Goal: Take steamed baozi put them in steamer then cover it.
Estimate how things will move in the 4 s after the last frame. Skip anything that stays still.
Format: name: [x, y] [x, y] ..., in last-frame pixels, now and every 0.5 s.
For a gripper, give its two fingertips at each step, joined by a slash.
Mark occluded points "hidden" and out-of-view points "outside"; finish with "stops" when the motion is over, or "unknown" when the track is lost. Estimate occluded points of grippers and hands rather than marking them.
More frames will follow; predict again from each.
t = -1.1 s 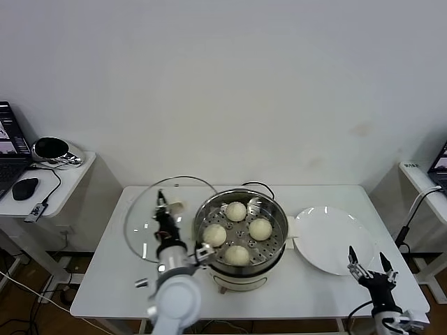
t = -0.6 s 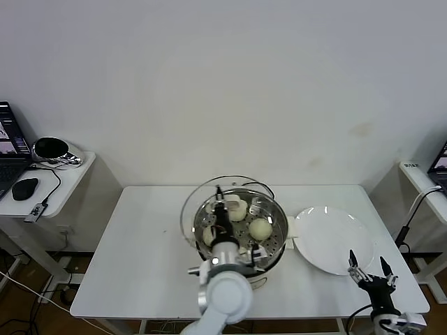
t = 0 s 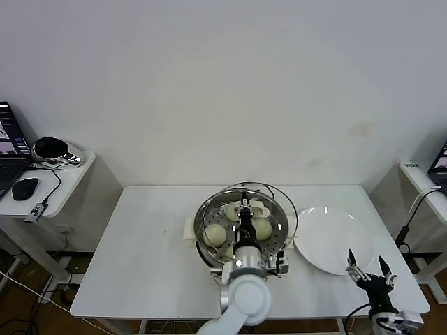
glass lid with cream handle: [251, 223] [243, 225] stops
robot's left gripper: [246, 191]/[246, 193] [243, 196]/[243, 198] [241, 198]/[241, 200] [241, 200]/[241, 202] [241, 200]/[241, 201] [244, 197]/[245, 208] [242, 198]/[246, 220] [200, 187]/[216, 208] [146, 226]/[176, 237]
robot's right gripper: [379, 255]/[351, 248] [378, 256]/[350, 248] [377, 256]/[349, 248] [378, 257]/[350, 250] [376, 257]/[349, 249] [377, 258]/[349, 250] [377, 258]/[349, 251] [373, 257]/[345, 250] [360, 256]/[331, 254]

